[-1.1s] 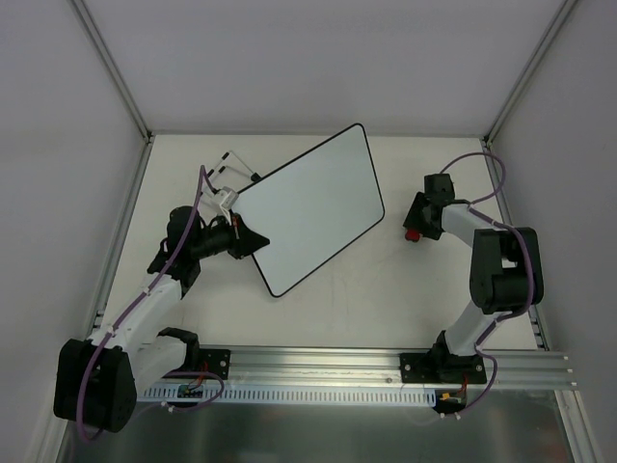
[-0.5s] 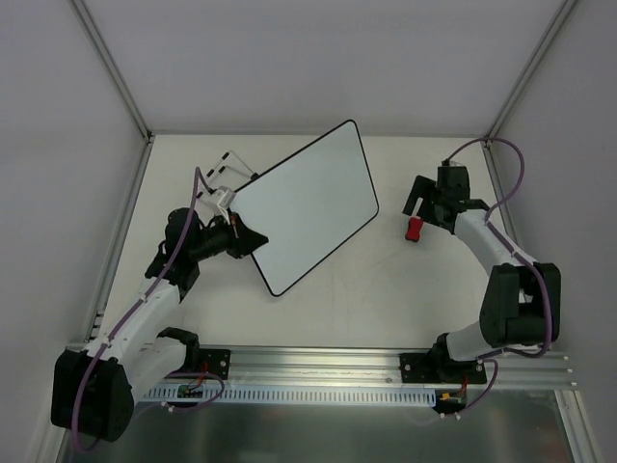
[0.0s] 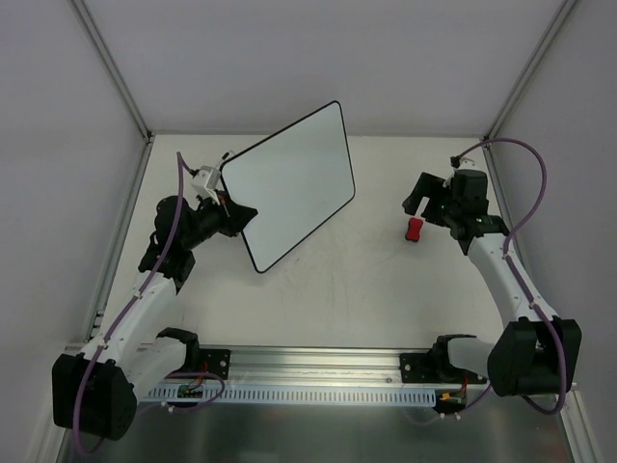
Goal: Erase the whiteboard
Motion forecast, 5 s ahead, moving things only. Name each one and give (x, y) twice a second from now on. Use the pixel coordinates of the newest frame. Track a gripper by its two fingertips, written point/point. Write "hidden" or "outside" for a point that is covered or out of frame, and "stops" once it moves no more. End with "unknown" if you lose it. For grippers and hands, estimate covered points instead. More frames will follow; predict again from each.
black-framed whiteboard: (291, 183) (279, 162) (249, 124) (222, 123) (215, 129) (217, 142) (217, 146) (216, 152) (215, 155) (213, 160) (209, 164)
robot's left gripper: (254, 207)/(255, 207) (245, 181)/(246, 181) (220, 146)/(220, 146) (192, 147)/(193, 146) (181, 149)/(181, 149) (183, 160)/(183, 160) (182, 167)/(182, 167) (184, 179)/(185, 179) (188, 190)/(188, 190) (185, 196)/(188, 196) (182, 206)/(193, 205)
robot's right gripper: (406, 203)/(434, 212) (400, 217)/(428, 225) (399, 217)/(428, 224) (396, 219)/(424, 224) (393, 221)/(421, 224) (391, 222)/(418, 225) (390, 223)/(417, 226) (390, 223)/(417, 226) (390, 225)/(416, 228) (389, 231)/(415, 234) (389, 233)/(415, 236)

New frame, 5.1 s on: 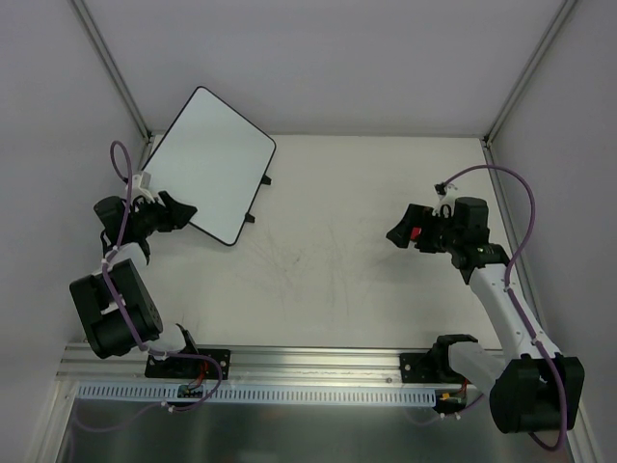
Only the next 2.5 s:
robot's left gripper: (181, 207)/(194, 206) (177, 210)/(198, 208) (170, 217)/(196, 213) (164, 242)/(190, 227) (125, 186)/(167, 176) (54, 144)/(120, 143)
robot's right gripper: (389, 234)/(415, 237) (388, 236)/(414, 239) (389, 238)/(415, 240) (394, 243)/(422, 248) (441, 192)/(481, 197) (517, 179)/(579, 184)

